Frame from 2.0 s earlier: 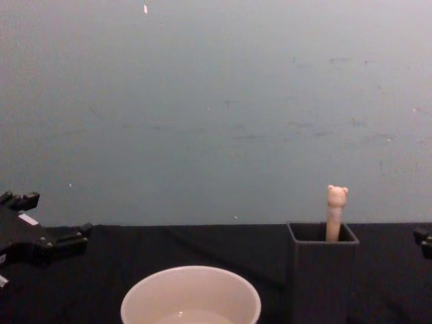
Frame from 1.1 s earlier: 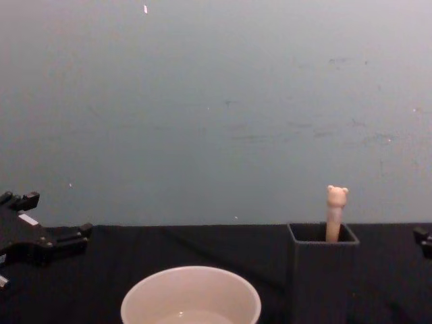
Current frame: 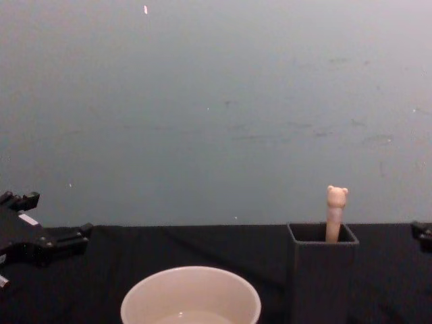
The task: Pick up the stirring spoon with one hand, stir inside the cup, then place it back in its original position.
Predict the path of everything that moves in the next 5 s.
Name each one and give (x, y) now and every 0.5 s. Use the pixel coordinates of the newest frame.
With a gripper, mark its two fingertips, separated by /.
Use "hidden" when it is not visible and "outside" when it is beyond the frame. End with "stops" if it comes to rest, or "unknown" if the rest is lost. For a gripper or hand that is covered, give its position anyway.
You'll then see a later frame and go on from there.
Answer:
spoon with bear-shaped handle: (330, 255) (330, 255) (330, 255) (330, 255) (330, 255) (330, 255) (330, 255) (330, 233) (333, 170) (314, 127) (258, 151)
robot's right gripper: (419, 228)/outside (386, 212)/(424, 195) (337, 215)/(370, 195) (309, 212)/(341, 192) (307, 213)/(339, 192) (312, 209)/(333, 195) (322, 204)/(329, 199) (322, 187)/(329, 183) (337, 100)/(344, 97) (326, 61)/(334, 59) (249, 87)/(257, 84)

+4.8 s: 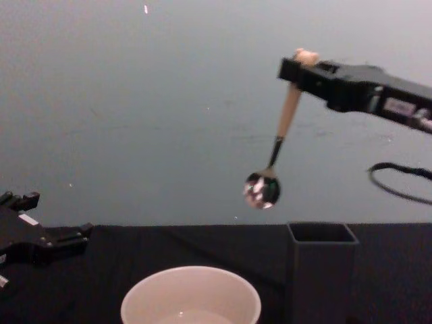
spoon with bear-shaped handle: (283, 129) (221, 184) (205, 229) (196, 257) (203, 264) (213, 275) (218, 289) (218, 277) (219, 265) (222, 272) (200, 280)
robot's right gripper: (283, 70)/(291, 67) (216, 126)/(224, 122) (192, 177)/(201, 172) (185, 206)/(193, 199) (189, 209)/(198, 202) (215, 213)/(223, 206) (199, 232)/(207, 223) (177, 213)/(186, 205) (202, 203)/(211, 197) (219, 216)/(228, 208) (185, 227)/(193, 218)

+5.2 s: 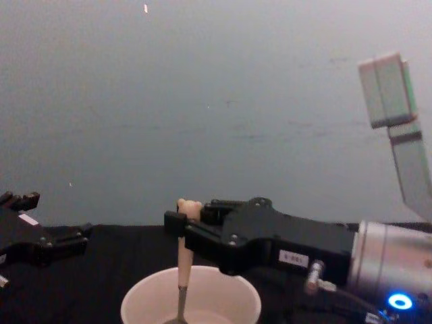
spoon with bear-shaped handle: (184, 280) (199, 262) (224, 261) (217, 290) (191, 272) (188, 275) (191, 283) (194, 291) (205, 279) (215, 267) (226, 255)
robot's right gripper: (172, 220)/(181, 212) (189, 203)/(198, 196) (212, 204)/(221, 197) (204, 230)/(213, 222) (173, 214)/(182, 207) (194, 205)/(203, 198) (214, 218)/(222, 210) (182, 230)/(191, 221) (180, 206)/(189, 199) (195, 202)/(204, 195) (217, 199)/(226, 192)

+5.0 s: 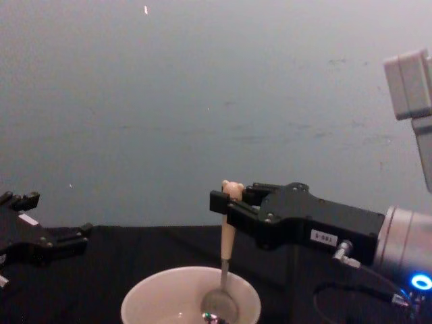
spoon with bear-shaped handle: (226, 255) (241, 197) (284, 145) (324, 138) (335, 164) (331, 197) (323, 231) (323, 242) (324, 251) (325, 250) (328, 255)
robot's right gripper: (217, 199)/(226, 192) (229, 147)/(238, 141) (289, 68)/(296, 63) (331, 75)/(338, 70) (337, 104)/(344, 99) (327, 144)/(335, 140) (319, 172)/(327, 168) (317, 189)/(325, 185) (317, 196)/(326, 191) (315, 195)/(326, 189) (304, 199)/(333, 183)

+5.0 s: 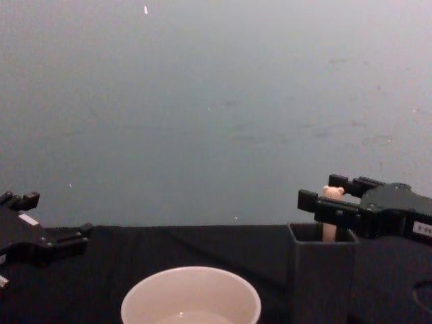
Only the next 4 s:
robot's right gripper: (304, 199)/(333, 183) (301, 202)/(338, 182) (344, 119)/(391, 109) (360, 214)/(410, 198) (358, 230)/(407, 213) stops

